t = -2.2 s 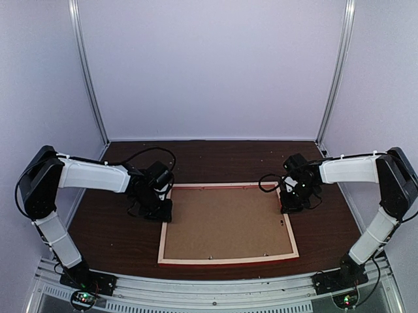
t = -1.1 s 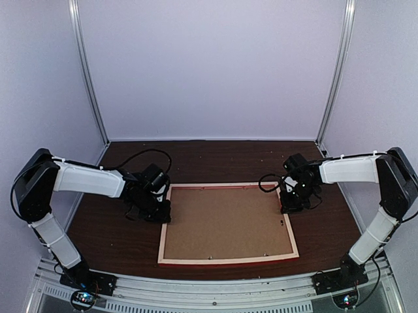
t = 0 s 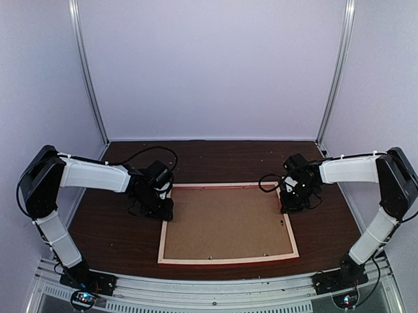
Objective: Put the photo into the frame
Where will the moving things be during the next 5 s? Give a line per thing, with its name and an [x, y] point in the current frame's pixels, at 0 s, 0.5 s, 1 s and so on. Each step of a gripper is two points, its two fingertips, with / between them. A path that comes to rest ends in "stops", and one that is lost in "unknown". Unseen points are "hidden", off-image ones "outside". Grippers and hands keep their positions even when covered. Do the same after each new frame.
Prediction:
red picture frame with photo: [225, 220] [225, 220] [225, 220] [225, 220] [225, 220] [226, 221] [225, 224] [222, 227] stops
robot's left gripper: [160, 216]/[171, 218] [161, 217]/[170, 219] [163, 217]/[169, 219] [159, 217]/[171, 219] [159, 213]/[171, 214] [163, 214]/[170, 214] [165, 214]/[169, 214] [160, 215]/[164, 215] stops
robot's right gripper: [282, 212]/[285, 212] [282, 212]/[285, 212] [282, 212]/[285, 212] [282, 212]/[285, 212] [282, 212]/[285, 212] [283, 213]/[286, 212] [283, 216]/[288, 216] [279, 221]/[290, 221] [272, 231]/[284, 230] [277, 232]/[284, 231] [277, 233]/[283, 232]

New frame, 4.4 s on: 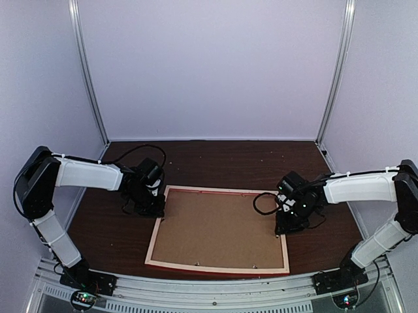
robot's right gripper: [277, 232]/[285, 231] [277, 233]/[283, 232] [276, 234]/[283, 232] [276, 234]/[282, 233] [277, 233]/[281, 232] [276, 227]/[280, 227] [273, 223]/[282, 222] [274, 230]/[283, 228] [275, 231]/[285, 230] [276, 232]/[288, 230] [279, 237]/[291, 236]

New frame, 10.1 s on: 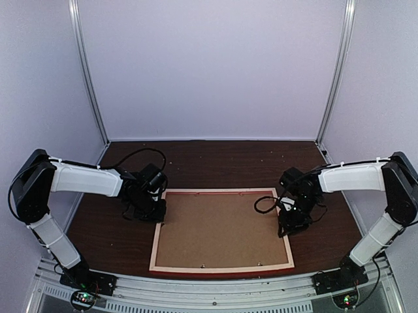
red picture frame with photo: [220, 228] [220, 227] [218, 223] [208, 207] stops
robot's left gripper: [158, 220]/[163, 220] [158, 220]/[163, 220] [155, 216]/[161, 217] [138, 194]/[158, 196] [189, 203]/[205, 219] [227, 227]/[233, 244] [230, 234]/[233, 243] [232, 237]/[233, 240] [235, 233]/[236, 236] [233, 236]/[234, 240] [230, 228]/[234, 240]
robot's right gripper: [280, 236]/[289, 234] [284, 239]/[290, 238] [281, 230]/[284, 230] [267, 209]/[270, 209] [263, 200]/[274, 201] [275, 213]/[286, 214] [282, 218]/[292, 220] [275, 215]/[287, 220] [269, 214]/[280, 222] [269, 216]/[273, 220] [270, 216]/[274, 219]

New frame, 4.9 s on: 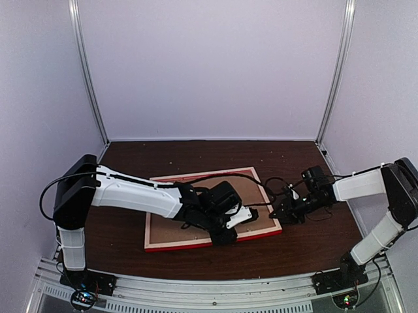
red picture frame with photo: [207, 205] [208, 202] [207, 199] [208, 197] [208, 190] [207, 179] [205, 163] [184, 177] [188, 196] [195, 204] [198, 207]
robot's left gripper: [231, 231]/[234, 240] [227, 218]/[234, 241] [222, 207]/[226, 229] [222, 213]/[223, 226] [219, 209]/[220, 218] [221, 187]/[222, 195] [214, 147]/[217, 155] [193, 141]/[196, 146] [200, 155]/[202, 158] [210, 160]/[211, 163] [213, 163]/[214, 164]
robot's right gripper: [270, 216]/[274, 219] [272, 211]/[275, 215] [273, 208]/[276, 212] [272, 207]/[276, 210] [270, 191]/[279, 201] [285, 165]/[295, 177] [298, 153]/[308, 166] [301, 152]/[311, 163] [287, 149]/[297, 157] [270, 150]/[278, 149] [259, 155]/[262, 153]

